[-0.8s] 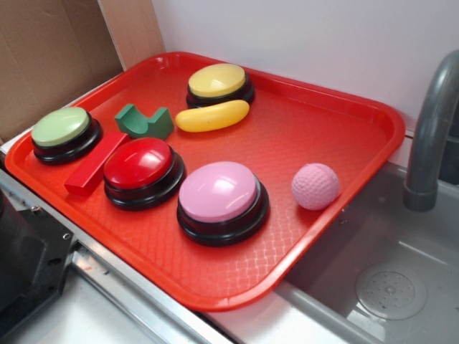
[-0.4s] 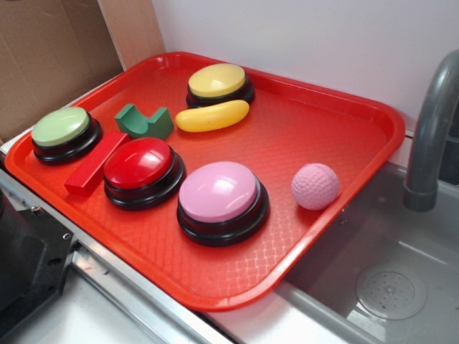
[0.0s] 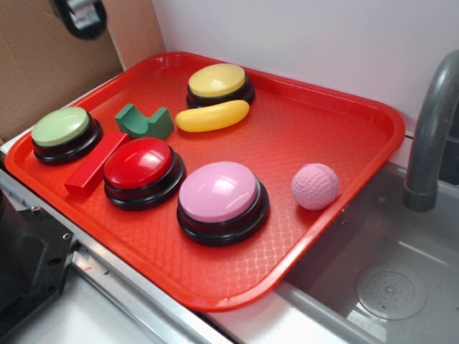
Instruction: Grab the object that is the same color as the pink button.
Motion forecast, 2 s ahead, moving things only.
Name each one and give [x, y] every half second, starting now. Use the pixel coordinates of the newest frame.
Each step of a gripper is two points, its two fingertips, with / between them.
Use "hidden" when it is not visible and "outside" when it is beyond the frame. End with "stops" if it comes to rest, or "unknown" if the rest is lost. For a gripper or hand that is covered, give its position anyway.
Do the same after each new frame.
robot's right gripper: [84, 8]/[103, 37] [245, 65]/[240, 113] [322, 136]/[299, 179] [340, 175]/[316, 215] [339, 188]/[322, 217]

